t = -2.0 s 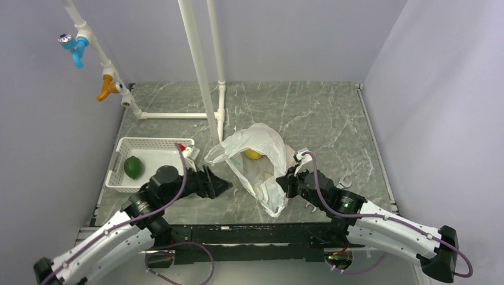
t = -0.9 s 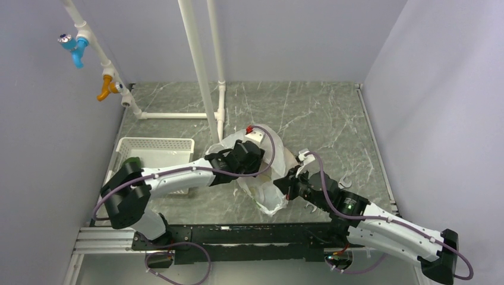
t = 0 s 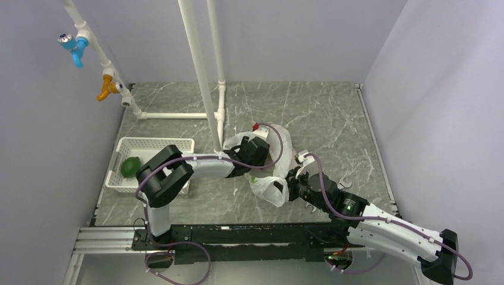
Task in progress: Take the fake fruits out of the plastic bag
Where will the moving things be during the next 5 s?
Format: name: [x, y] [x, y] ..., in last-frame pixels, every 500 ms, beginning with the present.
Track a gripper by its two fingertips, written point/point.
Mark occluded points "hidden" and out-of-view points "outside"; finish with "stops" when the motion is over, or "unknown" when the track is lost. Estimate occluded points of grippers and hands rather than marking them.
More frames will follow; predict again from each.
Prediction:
yellow fake pear: hidden hidden hidden hidden hidden hidden [237, 167] [203, 172] [184, 173] hidden [170, 176]
robot's left gripper: [249, 153]/[261, 158] [250, 152]/[254, 153] [248, 153]/[261, 158] [251, 152]/[266, 156] [252, 152]/[266, 156] [244, 157]/[257, 162] [234, 162]/[247, 168] [195, 172]/[210, 175] [163, 168]/[180, 165] [150, 173]/[172, 165] [159, 170]/[182, 161]
robot's right gripper: [275, 182]/[275, 182] [276, 181]/[276, 181] [261, 194]/[262, 194] [263, 193]/[263, 193] [266, 192]/[266, 192] [271, 186]/[271, 186] [278, 179]/[278, 179] [279, 174]/[280, 174] [281, 172]/[281, 172] [277, 176]/[277, 175] [262, 174]/[262, 174]

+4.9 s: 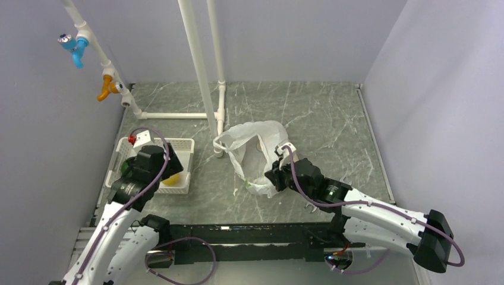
white plastic bag: [255, 155] [249, 163] [252, 171] [259, 175] [259, 175] [256, 175] [260, 174] [264, 173] [266, 171] [268, 169] [268, 167]
red fake apple: hidden hidden hidden hidden hidden hidden [258, 170] [259, 173] [243, 175] [216, 175] [190, 167]
yellow-orange fake mango: hidden hidden hidden hidden [269, 182] hidden hidden hidden hidden hidden [282, 158]
robot's left gripper: [153, 171]/[177, 162] [197, 176]/[211, 172] [224, 176]/[236, 178] [239, 177]/[252, 180] [255, 180]/[267, 186] [244, 173]/[261, 179] [250, 156]/[272, 161] [252, 163]/[268, 167] [247, 152]/[264, 159] [207, 166]/[224, 171] [181, 161]/[201, 160]
robot's right gripper: [265, 173]/[265, 173] [256, 184]/[256, 184] [264, 196]/[264, 195] [273, 206]/[274, 206] [280, 197]/[280, 197] [263, 193]/[263, 193] [264, 192]/[265, 192] [268, 191]/[268, 191] [270, 189]/[270, 189] [273, 183]/[274, 183] [274, 182]/[274, 182]

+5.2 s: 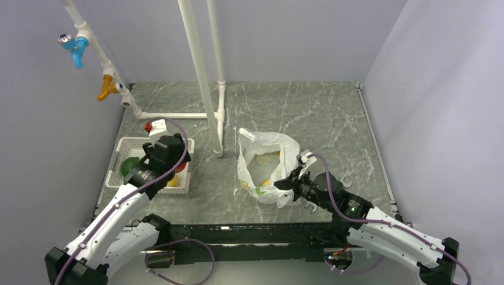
yellow-orange fake mango: [282, 158] [282, 158] hidden hidden hidden hidden [270, 178] hidden hidden [274, 169] [275, 170]
robot's left gripper: [165, 156]/[184, 150] [159, 154]/[181, 146] [188, 150]/[205, 147] [221, 163]/[236, 168] [244, 164]/[258, 173] [249, 169]/[264, 182] [255, 174]/[270, 187] [265, 177]/[281, 190] [259, 177]/[267, 183] [261, 164]/[262, 165] [258, 173]/[261, 175]
robot's right gripper: [275, 182]/[275, 182] [275, 182]/[275, 182] [270, 181]/[270, 181] [251, 182]/[251, 182] [263, 191]/[264, 191] [274, 198]/[274, 198] [276, 192]/[276, 192] [276, 192]/[276, 192] [276, 192]/[276, 192] [278, 193]/[278, 193] [281, 193]/[284, 191]

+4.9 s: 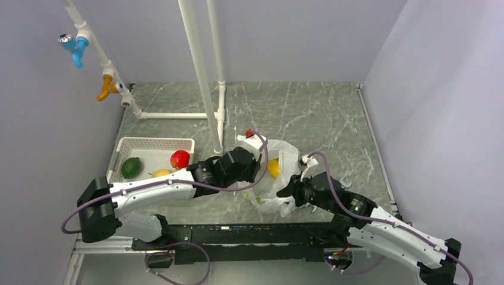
white plastic bag: [270, 176] [276, 179] [280, 181] [281, 181] [276, 159] [272, 141] [272, 140] [273, 143] [278, 146] [280, 148] [279, 150]
yellow-orange fake mango: [275, 169] [276, 171] [279, 171] [281, 173] [280, 155] [280, 141] [280, 137] [280, 137] [280, 138] [281, 139] [283, 141]
robot's left gripper: [257, 165]/[260, 167] [265, 199]/[270, 202] [272, 197]/[282, 203] [258, 165]/[272, 170] [244, 135]/[259, 138] [250, 126]/[262, 129] [257, 160]/[268, 163] [248, 156]/[261, 161] [265, 157]/[275, 161] [271, 152]/[282, 158] [276, 141]/[288, 149]
robot's right gripper: [277, 193]/[281, 191] [289, 193]/[310, 197] [280, 151]/[305, 154] [295, 185]/[303, 185] [297, 158]/[297, 158] [284, 130]/[301, 129] [288, 144]/[310, 146] [266, 184]/[275, 184] [274, 181]/[287, 182] [296, 151]/[317, 155] [299, 173]/[304, 174]

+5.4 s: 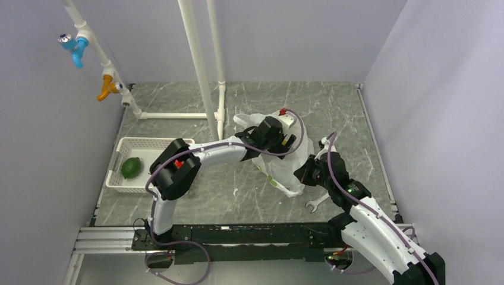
white plastic bag: [279, 152] [278, 146] [277, 140] [276, 133] [279, 138] [282, 148] [283, 148] [283, 150] [283, 150] [283, 149] [277, 146]
robot's left gripper: [271, 137]/[287, 149] [272, 126]/[283, 142] [270, 129]/[280, 143] [266, 137]/[278, 148] [266, 135]/[280, 146] [276, 132]/[288, 146] [276, 146]/[290, 146] [278, 146]/[291, 139] [277, 145]/[289, 135] [280, 140]/[287, 135] [273, 137]/[279, 132]
robot's right gripper: [295, 172]/[295, 172] [295, 172]/[295, 172] [292, 170]/[297, 171] [283, 148]/[299, 155] [290, 170]/[290, 170] [296, 177]/[296, 177] [297, 178]/[297, 178] [295, 177]/[296, 177] [295, 177]/[295, 177] [296, 175]/[296, 175] [299, 174]/[299, 174]

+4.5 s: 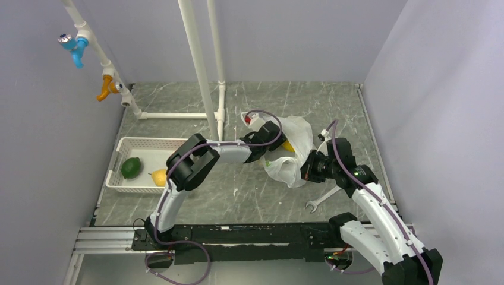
white plastic bag: [283, 149] [277, 146] [279, 145] [280, 145] [280, 144] [280, 144] [279, 145] [274, 144] [265, 151] [260, 167] [262, 172]
yellow-orange fake mango: [285, 144] [281, 145] [278, 157] [237, 158] [196, 159] [161, 160] [158, 163] stops
robot's left gripper: [279, 141]/[286, 135] [274, 137]/[279, 132] [274, 154]/[279, 150] [222, 155]/[231, 156] [171, 165]/[182, 163] [150, 155]/[159, 149] [144, 162]/[157, 146] [169, 165]/[181, 152] [199, 166]/[209, 161] [225, 170]/[235, 169] [247, 167]/[256, 166]
robot's right gripper: [296, 174]/[296, 175] [299, 174]/[299, 174] [301, 170]/[302, 170] [303, 168]/[303, 168] [302, 167]/[303, 167] [304, 166]/[304, 166] [302, 167]/[302, 167] [294, 167]/[295, 167] [267, 183]/[267, 183] [276, 201]/[276, 201] [275, 202]/[275, 202]

